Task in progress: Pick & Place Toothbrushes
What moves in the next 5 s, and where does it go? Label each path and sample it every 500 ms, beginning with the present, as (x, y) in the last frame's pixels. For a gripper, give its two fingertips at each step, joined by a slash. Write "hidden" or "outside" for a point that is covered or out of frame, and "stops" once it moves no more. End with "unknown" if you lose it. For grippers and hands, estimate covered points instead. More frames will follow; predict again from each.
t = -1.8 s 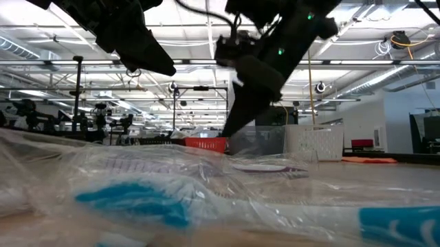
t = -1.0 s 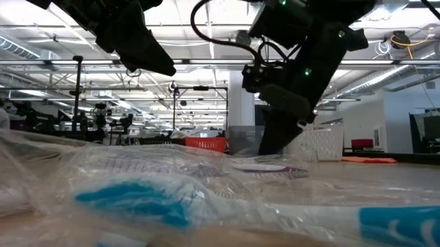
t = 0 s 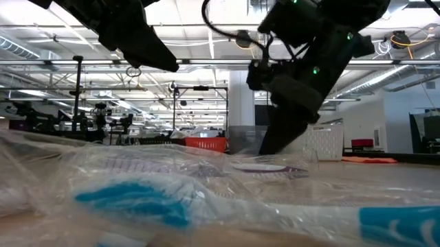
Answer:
wrapped orange toothbrush: (243, 158) (230, 120) (220, 96) (219, 92) (215, 91) (208, 95) (204, 95) (202, 97) (200, 102) (205, 41) (203, 29)
robot's left gripper: (177, 69)/(175, 62) (182, 64)/(178, 63) (185, 81)/(181, 82) (194, 96)/(191, 101) (200, 108)/(198, 115) (196, 118)/(196, 120) (190, 125)/(190, 126) (187, 129)/(187, 129) (189, 129)/(189, 129) (202, 70)/(202, 70) (207, 53)/(207, 53)
robot's right gripper: (266, 157)/(266, 157) (246, 110)/(246, 110) (234, 93)/(234, 93) (230, 86)/(230, 86) (228, 80)/(228, 80) (228, 82)/(228, 82) (218, 75)/(218, 75) (214, 50)/(213, 57) (224, 30)/(222, 39) (223, 31)/(222, 39) (218, 32)/(219, 39)

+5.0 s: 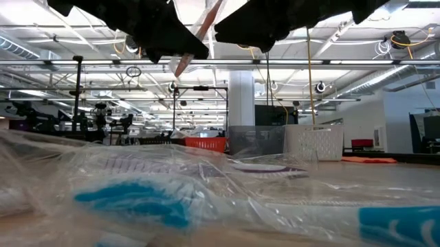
wrapped orange toothbrush: (203, 29) (209, 28) (214, 27) (216, 28) (214, 36) (211, 46) (210, 59) (212, 77) (213, 95) (217, 111) (220, 120)
robot's left gripper: (207, 53)/(207, 53) (212, 43)/(212, 43) (223, 40)/(224, 39) (209, 54)/(212, 51) (182, 67)/(185, 64) (171, 75)/(173, 72) (177, 67)/(182, 68) (185, 79)/(190, 78) (189, 85)/(194, 83) (184, 86)/(186, 83) (184, 86)/(186, 84)
robot's right gripper: (218, 32)/(219, 39) (215, 5)/(215, 15) (215, 4)/(215, 6) (216, 18)/(216, 19) (213, 24)/(213, 25) (210, 44)/(211, 45) (209, 47)/(210, 48) (222, 68)/(223, 68) (212, 89)/(212, 89) (217, 109)/(218, 109) (220, 117)/(220, 117)

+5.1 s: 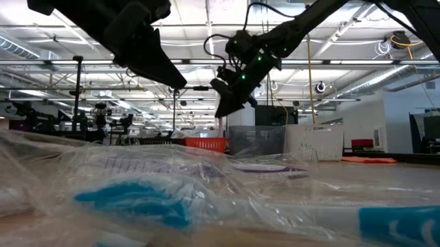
robot's left gripper: (184, 86)/(186, 84) (183, 87)/(184, 85) (183, 87)/(184, 86) (181, 90)/(182, 89) (177, 93)/(178, 92) (168, 99)/(168, 99) (166, 101)/(164, 101) stops
robot's right gripper: (220, 116)/(221, 116) (217, 120)/(219, 121) (212, 117)/(220, 119) (207, 116)/(214, 118) (204, 112)/(208, 116) (229, 113)/(228, 121) (256, 97)/(248, 110) (279, 97)/(265, 104) (283, 156)/(268, 155) (299, 178)/(284, 176) (291, 178)/(290, 178)

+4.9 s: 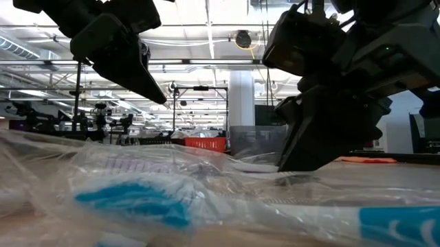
wrapped purple toothbrush: (205, 169) (210, 130) (237, 77) (228, 49) hidden hidden hidden hidden (181, 1) (169, 54) (159, 75)
robot's left gripper: (166, 101)/(164, 101) (166, 100)/(165, 100) (171, 95)/(171, 94) (195, 63)/(198, 57) (212, 11)/outside outside outside outside outside (182, 63)/(182, 63) (164, 91)/(164, 91)
robot's right gripper: (292, 178)/(289, 178) (288, 142)/(287, 142) (285, 89)/(285, 89) (269, 63)/(269, 63) (242, 1)/(242, 2) outside outside outside outside outside outside

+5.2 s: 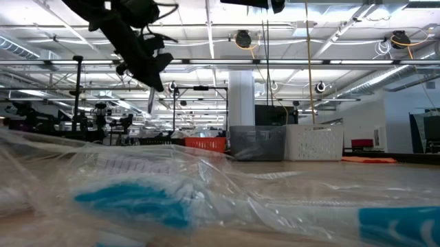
wrapped purple toothbrush: (155, 80) (159, 94) (162, 109) (165, 120) (164, 120) (164, 120) hidden hidden hidden hidden hidden
robot's left gripper: (163, 91)/(163, 91) (169, 110)/(169, 110) (170, 123)/(171, 123) (167, 126)/(169, 127) (166, 127)/(168, 127) (165, 127)/(167, 127) (162, 126)/(170, 128) (152, 127)/(158, 130) (159, 121)/(162, 124) (148, 109)/(148, 113) (115, 126)/(113, 134)
robot's right gripper: outside outside/(222, 1) outside/(223, 3) outside/(223, 3) outside/(223, 3) outside/(223, 3) outside/(223, 3) outside/(223, 4) (222, 6)/(225, 10) outside/(220, 0) outside

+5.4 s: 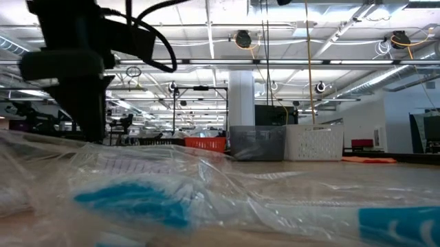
wrapped white and peach toothbrush: (77, 189) (77, 189) (77, 189) (77, 189) (80, 186) (98, 155) (131, 91) (166, 34) (183, 10) (187, 8) (192, 6)
robot's left gripper: (99, 129)/(96, 138) (81, 132)/(70, 130) (55, 161)/(38, 148) (59, 201)/(45, 193) (68, 213)/(66, 212) (98, 171)/(98, 171) (132, 83)/(132, 83) (166, 29)/(166, 29) outside outside outside
robot's right gripper: outside outside/(269, 3) outside/(265, 8) outside/(265, 8) outside/(264, 7) outside/(263, 6) (264, 1)/(257, 10) outside outside outside outside

